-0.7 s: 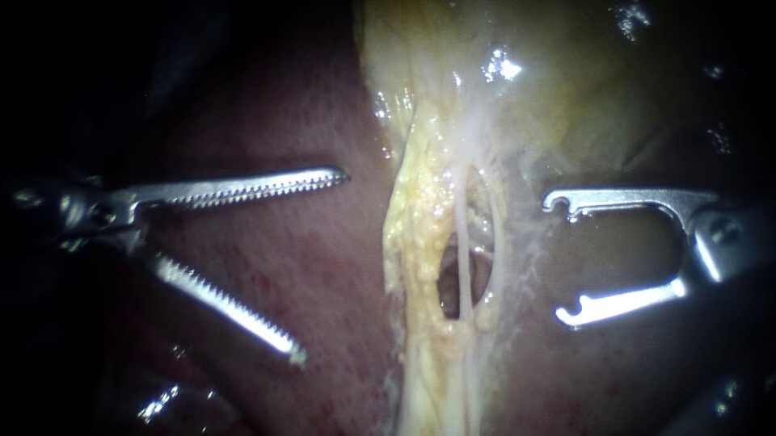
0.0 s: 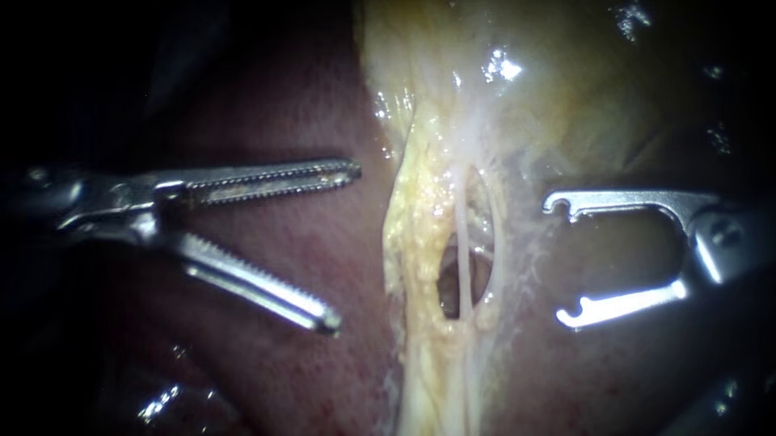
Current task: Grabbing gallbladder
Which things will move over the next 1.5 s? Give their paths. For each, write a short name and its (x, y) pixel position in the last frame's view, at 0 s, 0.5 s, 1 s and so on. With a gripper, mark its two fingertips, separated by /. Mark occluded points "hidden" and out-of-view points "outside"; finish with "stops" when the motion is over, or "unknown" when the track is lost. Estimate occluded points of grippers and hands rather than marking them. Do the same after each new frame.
left gripper: (360, 170)/(338, 327) (401, 166)/(392, 302) (424, 200)/(428, 256) (415, 201)/(416, 216)

